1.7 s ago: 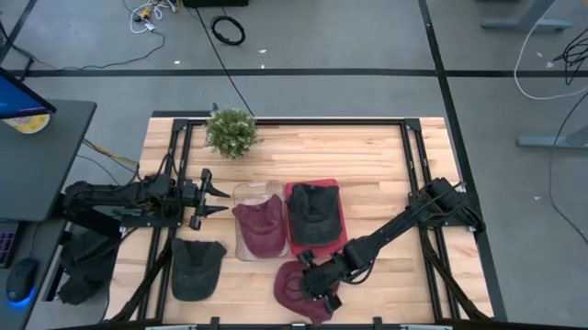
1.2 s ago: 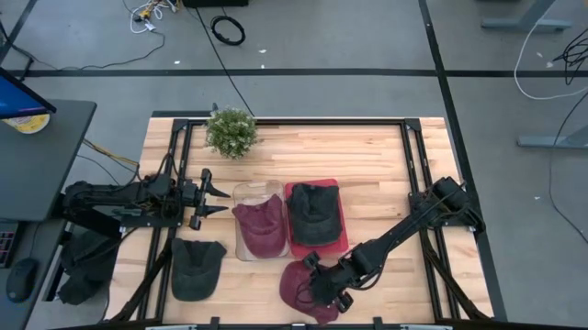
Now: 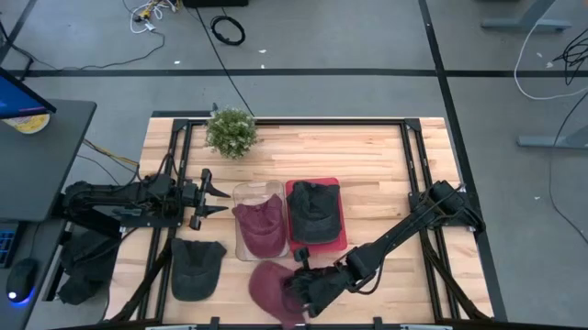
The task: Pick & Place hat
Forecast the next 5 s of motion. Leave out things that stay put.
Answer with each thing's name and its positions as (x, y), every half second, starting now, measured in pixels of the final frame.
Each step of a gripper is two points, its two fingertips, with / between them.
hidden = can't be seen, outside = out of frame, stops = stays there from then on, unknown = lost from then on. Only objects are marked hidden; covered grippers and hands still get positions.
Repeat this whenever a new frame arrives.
maroon cap: (277, 293) (258, 245) (248, 217) (254, 217) (259, 218) (262, 218) (262, 219) (262, 219) (263, 219) stops
robot's right gripper: (283, 281)/(283, 281) (256, 234)/(256, 234) (259, 207)/(259, 207) (271, 211)/(271, 211) (273, 206)/(273, 206) (266, 210)/(267, 207) (247, 226)/(247, 223) (254, 230)/(255, 229) (251, 225)/(251, 225) (252, 231)/(252, 231) (264, 236)/(264, 236)

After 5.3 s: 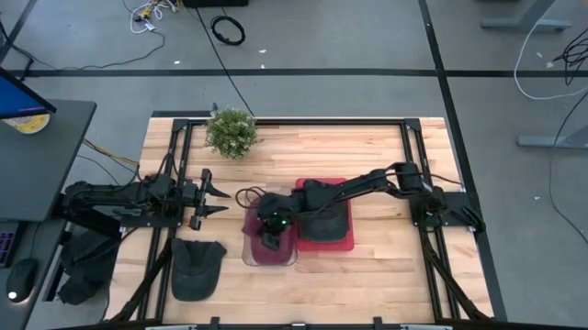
robot's left gripper: (230, 198)/(228, 208) (230, 198)/(228, 208) (230, 198)/(228, 208) (230, 198)/(228, 208) (230, 198)/(228, 208) (230, 198)/(228, 208) (230, 198)/(228, 208) (230, 198)/(228, 208) (230, 198)/(228, 208) (230, 197)/(228, 207) (220, 187)/(218, 198)
robot's right gripper: (258, 233)/(258, 233) (253, 223)/(253, 221) (266, 213)/(265, 212) (326, 192)/(326, 190) (354, 191)/(354, 189) (362, 195)/(362, 193) (359, 203)/(358, 202) (359, 201)/(359, 199) (368, 204)/(368, 203) stops

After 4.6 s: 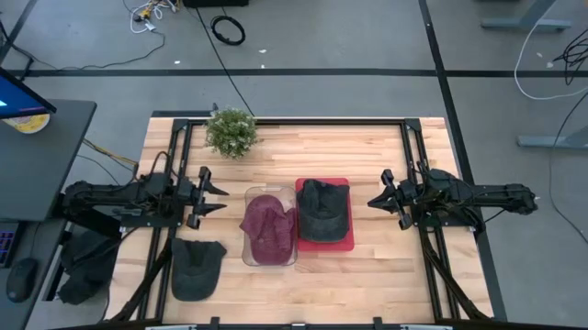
robot's left gripper: (229, 195)/(227, 205) (215, 184)/(213, 196) (193, 181)/(186, 192) (195, 207)/(185, 216) (179, 235)/(168, 245) (181, 284)/(169, 296) (225, 295)/(219, 310) (216, 277)/(216, 290) (207, 280)/(208, 292) (201, 274)/(202, 286) (195, 265)/(197, 276)

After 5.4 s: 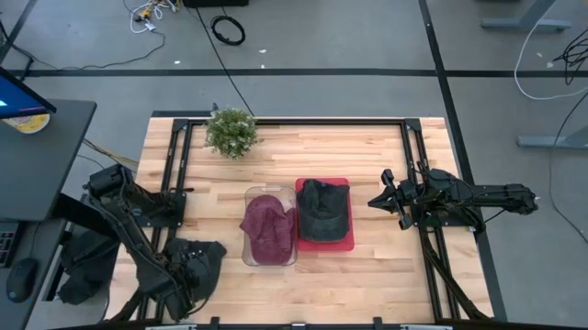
dark grey cap: (196, 270) (198, 272) (211, 259) (252, 242) (307, 224) (321, 219) (324, 218) stops
robot's left gripper: (194, 263)/(196, 273) (196, 276)/(196, 277) (204, 265)/(204, 265) (248, 245)/(248, 245) (306, 227)/(306, 227) (319, 213)/(319, 213) (323, 221)/(323, 221) (322, 215)/(324, 225) (332, 198)/(336, 211) (332, 199)/(334, 212) (329, 201)/(330, 213)

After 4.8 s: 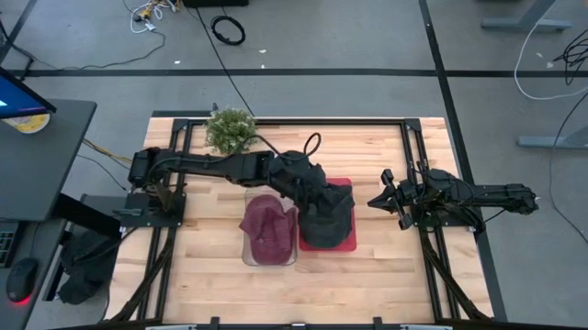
robot's left gripper: (329, 206)/(329, 217) (328, 200)/(331, 210) (326, 209)/(327, 219) (327, 199)/(330, 209) (323, 208)/(325, 218) (298, 188)/(301, 200) (288, 200)/(289, 216) (294, 205)/(294, 221) (298, 215)/(296, 231) (296, 217)/(293, 233) (279, 206)/(273, 220)

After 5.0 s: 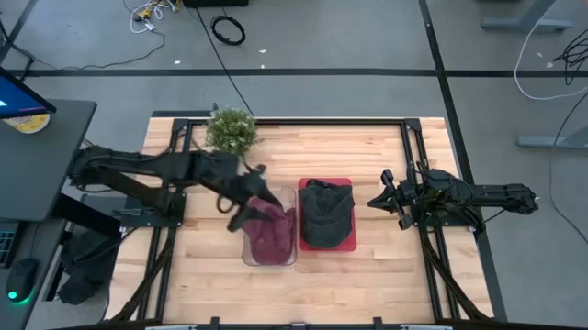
robot's left gripper: (279, 206)/(273, 220) (247, 189)/(242, 204) (224, 184)/(221, 199) (220, 185)/(217, 200) (214, 180)/(212, 196) (224, 186)/(222, 201) (230, 189)/(229, 203) stops

